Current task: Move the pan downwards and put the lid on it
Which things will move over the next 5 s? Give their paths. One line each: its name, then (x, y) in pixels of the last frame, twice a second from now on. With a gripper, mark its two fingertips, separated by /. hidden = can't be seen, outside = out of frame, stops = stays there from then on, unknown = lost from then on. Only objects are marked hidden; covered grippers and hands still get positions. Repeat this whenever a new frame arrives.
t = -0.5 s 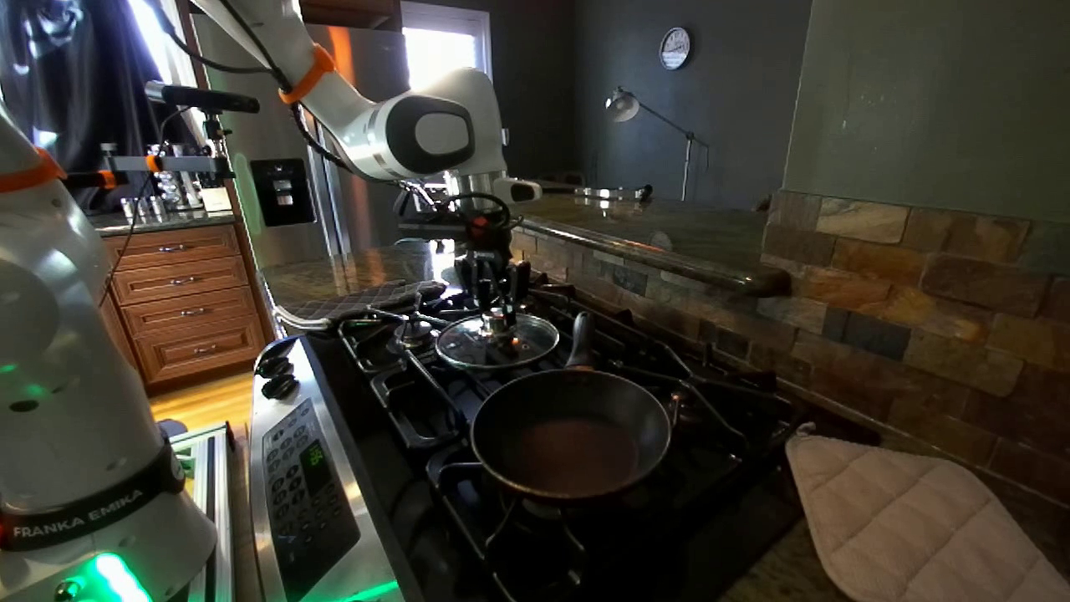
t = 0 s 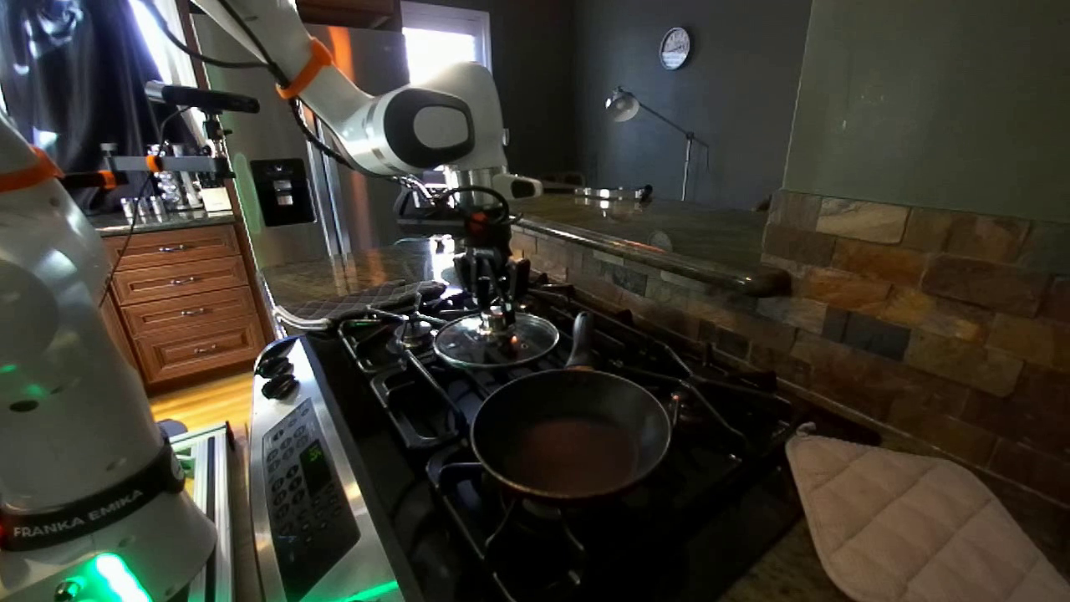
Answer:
glass lid with metal knob: (495, 339) (489, 338) (483, 336) (478, 335) (483, 347) (489, 357) (499, 364) (501, 373) (513, 377) (533, 382) (550, 395)
gripper: (510, 323)/(489, 319) (499, 316)/(478, 312) (492, 312)/(471, 307) (494, 316)/(475, 310) (496, 327)/(477, 318) (505, 339)/(486, 329) (517, 344)/(497, 332) (516, 352)/(497, 340) (527, 357)/(508, 344) (549, 359)/(530, 345) (563, 372)/(544, 357)

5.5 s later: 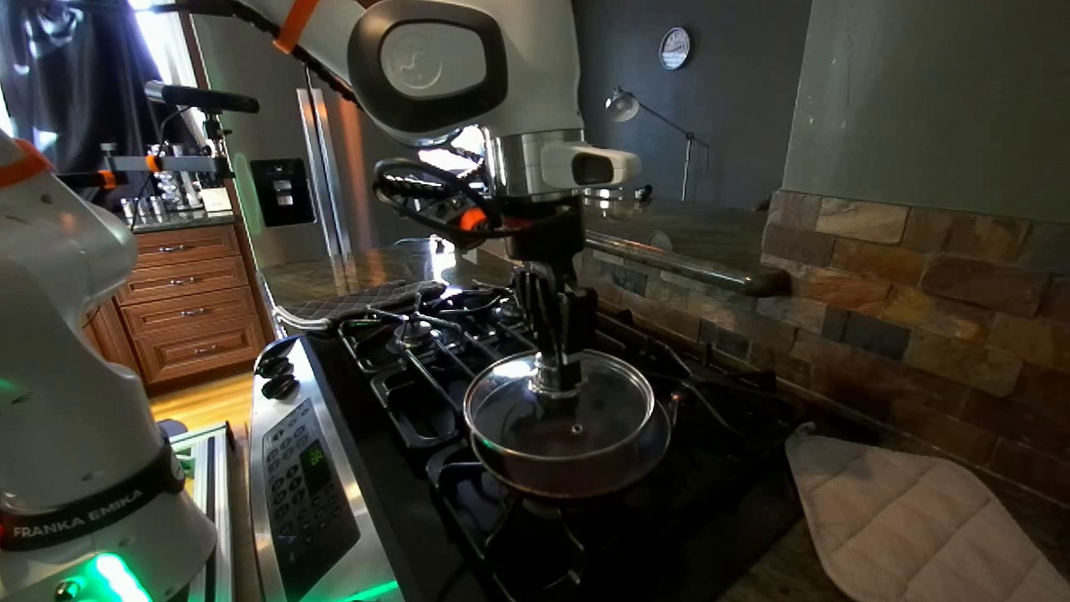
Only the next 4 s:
glass lid with metal knob: (558, 405) (564, 412) (569, 419) (570, 424) stops
gripper: (571, 382)/(552, 366) (570, 392)/(552, 374) (580, 397)/(563, 379) (583, 403)/(565, 385) (582, 405)/(564, 386) (586, 406)/(563, 381) (602, 392)/(566, 360) (605, 369)/(568, 339) (588, 343)/(556, 315)

